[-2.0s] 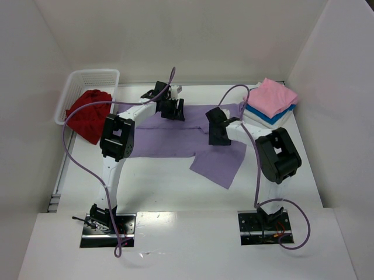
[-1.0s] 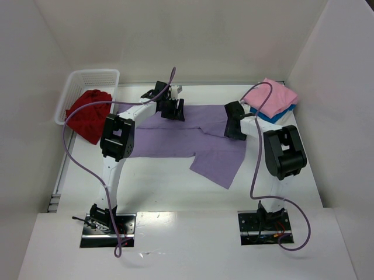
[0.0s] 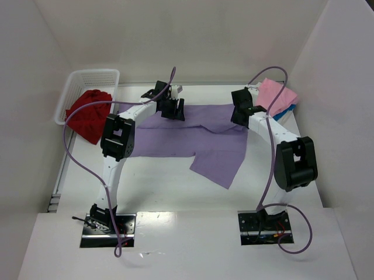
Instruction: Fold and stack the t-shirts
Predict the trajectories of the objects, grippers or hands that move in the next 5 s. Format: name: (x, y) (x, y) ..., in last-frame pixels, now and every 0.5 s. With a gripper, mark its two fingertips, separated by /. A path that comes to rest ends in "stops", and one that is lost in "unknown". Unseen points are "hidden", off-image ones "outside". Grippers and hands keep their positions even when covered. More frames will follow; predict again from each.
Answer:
robot's right gripper: (239, 121)/(239, 121) (237, 131)/(240, 132) (219, 131)/(226, 133) (215, 141)/(223, 143) (215, 139)/(224, 140) (217, 138)/(224, 139) (221, 135)/(221, 135) (223, 122)/(223, 122) (220, 129)/(228, 132) (215, 133)/(225, 136) (215, 130)/(224, 133)

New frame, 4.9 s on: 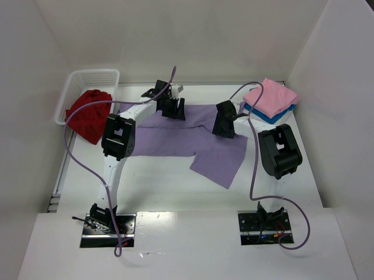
robot's right gripper: (216, 134)/(225, 136) (217, 131)/(220, 131) (212, 127)/(212, 127) (199, 139)/(204, 141) (208, 136)/(219, 139) (220, 137)/(228, 140) (219, 142)/(227, 145) (218, 141)/(226, 144) (215, 138)/(223, 141) (216, 138)/(220, 139) (218, 138)/(218, 138)

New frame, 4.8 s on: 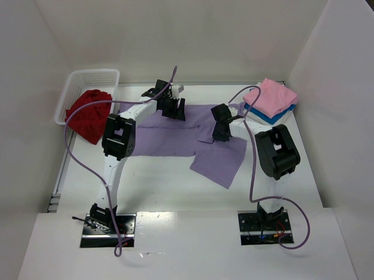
robot's left gripper: (175, 119)/(185, 121) (175, 119)/(185, 121) (175, 119)/(185, 121) (175, 119)/(185, 121) (175, 119)/(185, 121) (175, 119)/(185, 121) (175, 119)/(185, 121) (175, 119)/(185, 121) (158, 124)/(172, 125) (126, 130)/(144, 128) (116, 146)/(135, 140)
robot's right gripper: (217, 139)/(219, 139) (218, 138)/(218, 138) (215, 138)/(220, 139) (214, 135)/(217, 136) (215, 137)/(216, 138) (221, 137)/(221, 137) (236, 143)/(236, 143) (231, 144)/(243, 148) (227, 144)/(244, 153) (228, 153)/(244, 163) (218, 164)/(235, 172)

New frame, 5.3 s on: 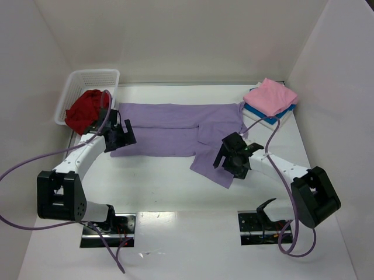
robot's left gripper: (116, 148)/(134, 142) (114, 148)/(132, 141) (110, 148)/(128, 141) (105, 154)/(122, 147) (105, 158)/(119, 152) (107, 157)/(116, 153) (112, 155)/(112, 155) (105, 156)/(119, 150) (109, 157)/(116, 154) (114, 154)/(114, 154) (115, 130)/(115, 130)
robot's right gripper: (217, 167)/(234, 176) (223, 172)/(237, 180) (230, 174)/(230, 174) (230, 173)/(230, 173) (230, 172)/(230, 172) (230, 171)/(230, 171) (230, 170)/(230, 170) (229, 166)/(229, 166) (229, 166)/(229, 166) (230, 165)/(230, 165) (240, 141)/(240, 141)

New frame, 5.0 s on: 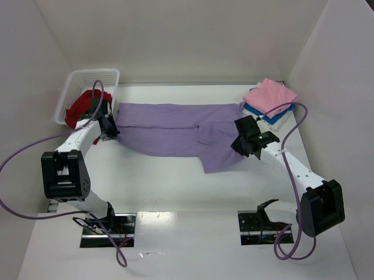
purple t-shirt: (186, 133) (184, 125) (182, 122) stops
robot's left gripper: (115, 138)/(115, 138) (117, 122)/(117, 122) (118, 113)/(118, 113) (118, 106)/(118, 106) (118, 107)/(118, 107) (117, 105)/(132, 100) (152, 102)/(167, 104) (158, 110)/(173, 112) (156, 122)/(171, 125) stops
robot's right gripper: (236, 149)/(236, 149) (239, 128)/(239, 128) (235, 115)/(235, 115) (234, 106)/(234, 106) (230, 107)/(230, 107) (230, 107)/(230, 107) (228, 105)/(230, 106) (222, 100)/(233, 105) (216, 121)/(226, 126) (213, 124)/(222, 128) (216, 120)/(216, 120)

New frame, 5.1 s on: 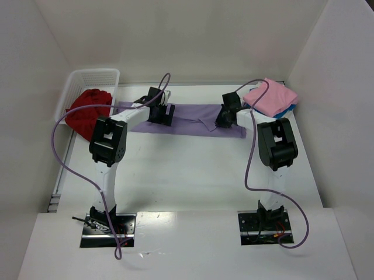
purple t-shirt: (181, 120) (181, 120) (181, 120) (181, 120) (181, 120) (181, 120) (186, 126) (187, 137) (186, 145) (184, 153) (182, 157)
robot's left gripper: (154, 122)/(170, 125) (154, 122)/(170, 125) (154, 121)/(169, 124) (139, 110)/(153, 116) (128, 102)/(142, 111) (131, 111)/(143, 122) (139, 125)/(152, 136) (155, 160)/(169, 169) (162, 171)/(177, 179) (164, 172)/(179, 179) (166, 173)/(180, 181)
robot's right gripper: (216, 125)/(216, 125) (211, 98)/(213, 99) (211, 100)/(221, 105) (216, 120)/(227, 125) (213, 117)/(228, 123) (213, 110)/(229, 116) (215, 107)/(231, 114) (218, 115)/(234, 122) (217, 129)/(233, 135) (208, 122)/(224, 127) (182, 110)/(197, 112)

